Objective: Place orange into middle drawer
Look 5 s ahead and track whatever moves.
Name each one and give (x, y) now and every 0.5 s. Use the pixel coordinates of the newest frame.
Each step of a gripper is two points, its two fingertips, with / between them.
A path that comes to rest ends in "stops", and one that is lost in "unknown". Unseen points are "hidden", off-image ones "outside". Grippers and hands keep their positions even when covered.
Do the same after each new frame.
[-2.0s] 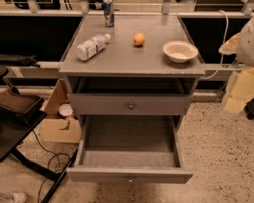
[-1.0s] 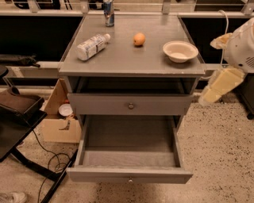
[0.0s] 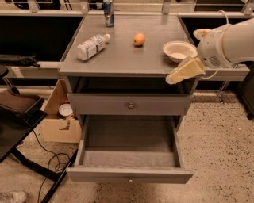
gripper with yellow fingers: (169, 81)/(194, 33) (165, 74)/(192, 31) (162, 66)/(189, 28) (154, 52)/(182, 22) (145, 39)/(167, 19) (144, 35)/(167, 16) (135, 38)/(158, 20) (134, 40)/(155, 23) (132, 41)/(152, 26) (129, 43)/(148, 28) (124, 45)/(144, 30)

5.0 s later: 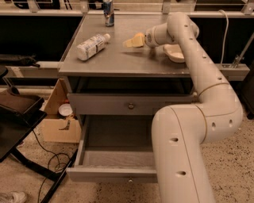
orange: (139, 39) (140, 38) (140, 38) (141, 36) (143, 29) (153, 17) (171, 0) hidden (196, 40) (199, 77) (202, 96)
gripper with yellow fingers: (124, 45)/(144, 30) (133, 44)/(143, 34) (135, 43)/(142, 35) (136, 41)/(143, 32) (137, 35)/(145, 26) (148, 23)/(156, 14) (165, 5)/(174, 0) outside (186, 49)/(197, 35) (189, 85)/(199, 73) (194, 101)/(202, 93)

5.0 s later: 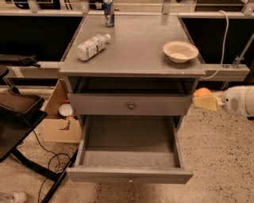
orange: (202, 96) (204, 105) (204, 109) (185, 121) (172, 133) (163, 145) (154, 156) (152, 156) (152, 156) (152, 158) (157, 161)
gripper with yellow fingers: (194, 101)/(202, 93) (197, 110)/(205, 102) (197, 114)/(204, 106) (179, 128)/(185, 118) (167, 140)/(173, 130) (159, 151)/(164, 141) (150, 162)/(156, 152) (148, 162)/(154, 151) (148, 162)/(154, 151) (148, 163)/(154, 151) (149, 164)/(158, 148)

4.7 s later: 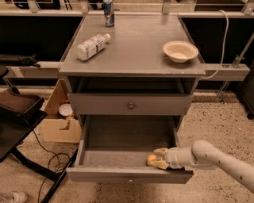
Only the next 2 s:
orange: (152, 160) (159, 161) stops
gripper with yellow fingers: (149, 163)/(154, 151) (149, 165)/(159, 147) (151, 163)/(160, 146) (154, 161)/(159, 147) (157, 158)/(158, 147)

